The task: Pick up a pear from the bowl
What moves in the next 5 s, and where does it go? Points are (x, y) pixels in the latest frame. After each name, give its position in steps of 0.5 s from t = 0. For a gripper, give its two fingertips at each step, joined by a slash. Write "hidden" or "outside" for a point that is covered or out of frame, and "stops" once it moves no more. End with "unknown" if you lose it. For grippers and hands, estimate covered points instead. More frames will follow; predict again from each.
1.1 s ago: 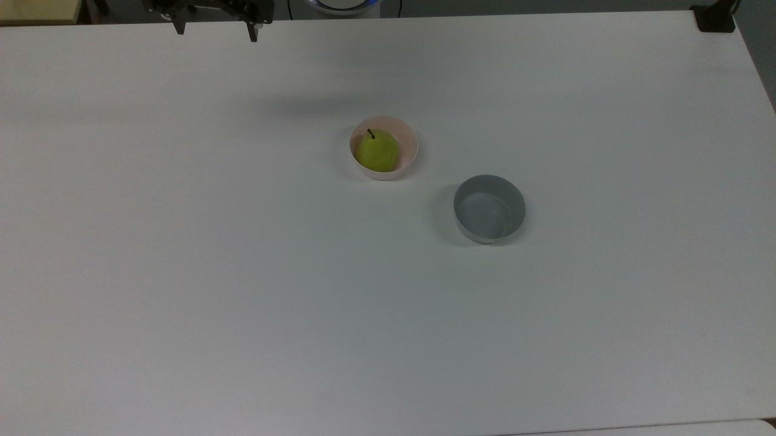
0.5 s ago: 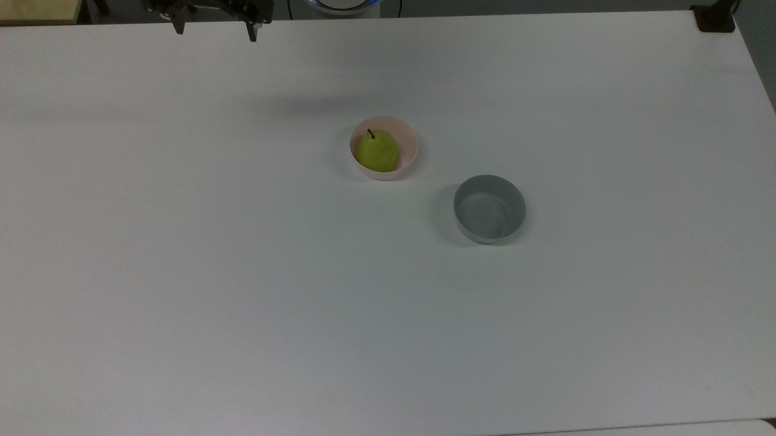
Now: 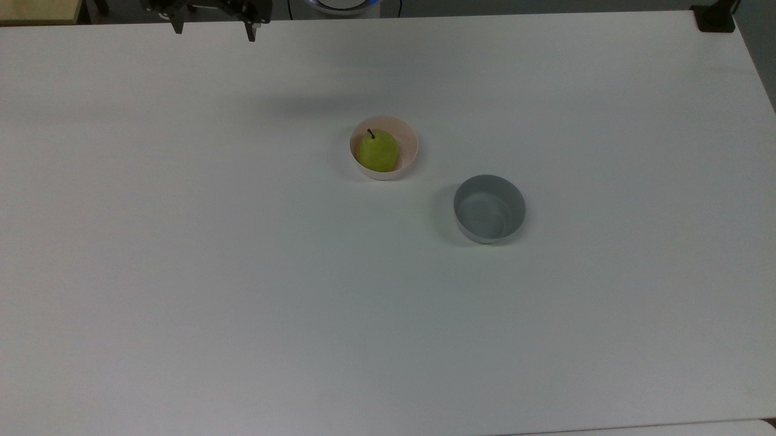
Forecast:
gripper: (185, 29)/(250, 37) (181, 28)/(246, 36) (171, 25)/(237, 33) (184, 32)/(249, 38) (294, 53)/(357, 46) (373, 75)/(428, 62) (362, 101)/(414, 88) (367, 136)/(408, 123) (364, 144)/(401, 131) (363, 151)/(398, 139) (364, 145)/(396, 134)

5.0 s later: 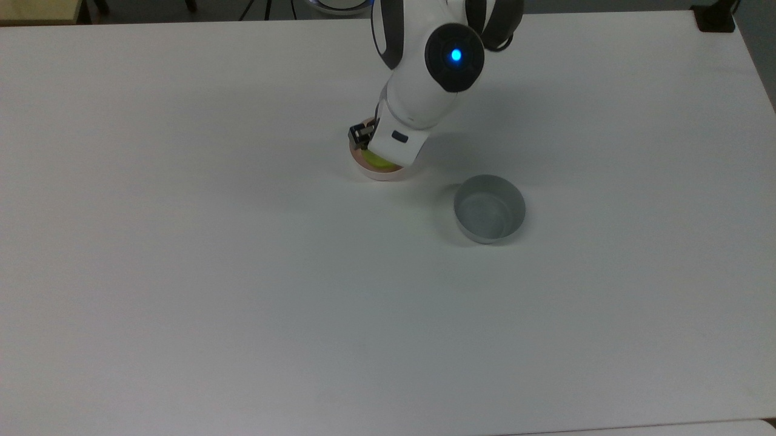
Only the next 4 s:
green pear: (381, 147) (380, 98) (321, 88) (245, 100) (259, 149) (261, 165) stops
gripper: (364, 145)/(396, 134) (361, 91)/(399, 80) (288, 81)/(329, 73) (221, 91)/(263, 84) (238, 147)/(276, 140) (242, 164)/(278, 157) (226, 162)/(279, 153) (206, 76)/(268, 71) (199, 55)/(262, 51)

